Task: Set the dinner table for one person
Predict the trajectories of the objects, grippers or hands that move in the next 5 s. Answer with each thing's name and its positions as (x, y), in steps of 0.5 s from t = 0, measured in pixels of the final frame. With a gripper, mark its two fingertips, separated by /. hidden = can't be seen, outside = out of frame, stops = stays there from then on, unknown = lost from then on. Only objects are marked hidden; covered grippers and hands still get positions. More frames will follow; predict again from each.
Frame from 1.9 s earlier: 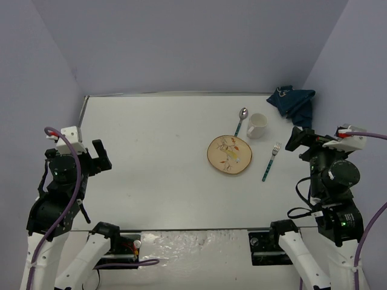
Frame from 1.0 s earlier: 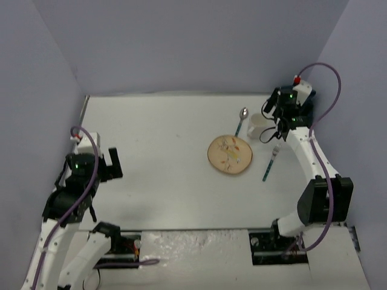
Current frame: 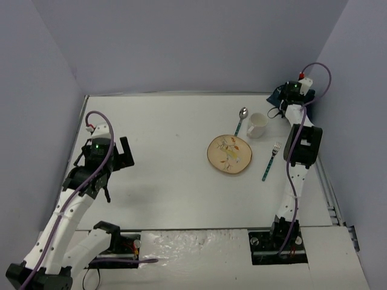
blue cloth placemat: (293, 105) (279, 84) (257, 67) (180, 111) (164, 153) (158, 159) (154, 163) (152, 163) (149, 164) (148, 161) (148, 161)
left gripper: (102, 140)/(123, 137) (101, 133)/(123, 130) (99, 130)/(121, 126) (87, 143)/(109, 137) (85, 152)/(106, 144) (108, 151)/(126, 151) (125, 160)/(140, 164) (133, 167)/(136, 168) (122, 159)/(126, 159) (115, 139)/(128, 131) (123, 166)/(136, 161)
right gripper: (285, 100)/(289, 102) (270, 84)/(274, 85) (247, 71)/(251, 72) (177, 115)/(181, 112) (159, 178)/(173, 169) (174, 170)/(187, 162) (184, 165)/(196, 157) stops

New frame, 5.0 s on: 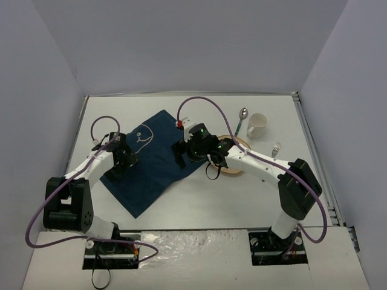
left gripper: (123, 166)/(136, 161) (123, 163)/(135, 156) (121, 161)/(134, 154) (120, 158)/(133, 152) (110, 145)/(124, 137) (100, 134)/(115, 125) (115, 158)/(128, 152) (117, 163)/(130, 157) (107, 140)/(121, 132) (99, 129)/(116, 123) (98, 140)/(118, 136)
right gripper: (182, 167)/(195, 158) (181, 169)/(193, 160) (179, 159)/(191, 151) (177, 150)/(189, 143) (175, 149)/(188, 142) (174, 149)/(186, 142) (178, 154)/(190, 147) (187, 149)/(199, 144) (190, 145)/(203, 140) (216, 146)/(229, 146) (236, 160)/(249, 165)

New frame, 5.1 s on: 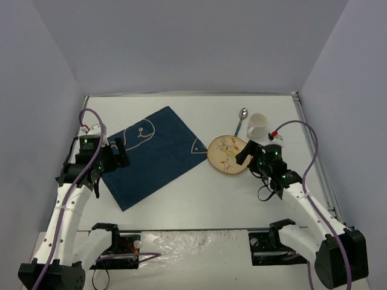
tan patterned plate: (230, 155) (230, 155) (230, 155) (229, 155) (228, 158) (195, 151) (160, 147) (149, 150) stops
left gripper: (99, 142)/(118, 138) (108, 154)/(128, 151) (108, 153)/(128, 151) (109, 152)/(129, 150) (108, 151)/(128, 149) (103, 141)/(122, 138) (99, 139)/(119, 135) (100, 143)/(119, 139) (100, 142)/(119, 138) (100, 144)/(120, 140) (101, 146)/(120, 142)
right gripper: (238, 163)/(251, 168) (240, 166)/(251, 173) (238, 158)/(249, 168) (243, 160)/(246, 164) (245, 161)/(247, 164) (212, 147)/(215, 150) (177, 141)/(179, 144) (165, 143)/(168, 146) (163, 144)/(167, 146) (160, 145)/(171, 148) (182, 138)/(193, 140)

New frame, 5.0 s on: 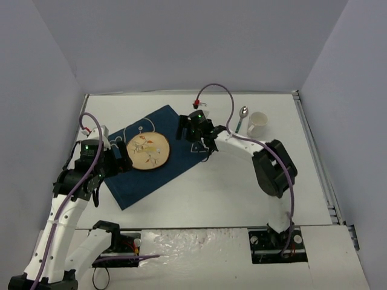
white mug: (257, 126) hidden hidden hidden hidden (202, 93) (176, 109) (167, 114) stops
left gripper: (100, 145)/(120, 141) (104, 156)/(123, 153) (105, 155)/(124, 152) (105, 155)/(125, 152) (105, 155)/(124, 152) (104, 155)/(123, 152) (100, 155)/(119, 152) stops
right gripper: (178, 138)/(188, 140) (231, 128)/(247, 133) (236, 129)/(252, 133) (248, 130)/(252, 132) (245, 122)/(248, 123) (217, 110)/(220, 111) (183, 115)/(186, 117) (174, 118)/(176, 120) (172, 117)/(174, 119) (170, 116)/(174, 118) (173, 119)/(182, 122)

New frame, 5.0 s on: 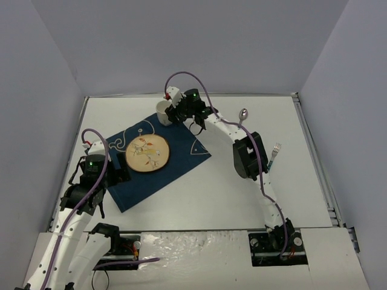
teal-handled spoon: (240, 123) (240, 123) (240, 123) (240, 125) (238, 127) (214, 129) (190, 141) (183, 140) (180, 141) stops
right gripper: (170, 120)/(179, 123) (214, 106)/(223, 107) (229, 120)/(243, 124) (235, 124)/(243, 126) (236, 128)/(240, 128) (213, 134)/(217, 133) (189, 144)/(192, 142) (183, 143)/(186, 141) (179, 144)/(183, 141) (187, 145)/(196, 141) (234, 146)/(246, 148)

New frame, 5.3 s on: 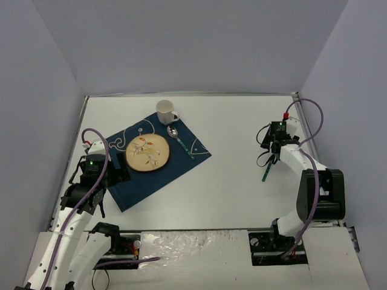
teal-handled fork: (272, 161) (272, 161) (272, 161) (267, 161) (243, 159) (193, 158) (159, 167) (149, 173) (146, 173) (146, 171) (146, 169)
left gripper: (100, 155)/(120, 152) (100, 155)/(120, 152) (100, 155)/(120, 152) (101, 156)/(120, 153) (103, 156)/(122, 152) (103, 151)/(121, 144) (106, 150)/(120, 140) (117, 157)/(128, 147) (130, 162)/(138, 155) (133, 160)/(136, 156) (132, 159)/(135, 156)
right gripper: (262, 147)/(276, 152) (263, 153)/(277, 158) (263, 156)/(277, 161) (261, 159)/(270, 162) (240, 160)/(244, 161) (193, 163)/(196, 162) (161, 173)/(164, 171) (151, 179)/(154, 176) (148, 179)/(151, 176) (148, 179)/(153, 175) (148, 181)/(156, 173)

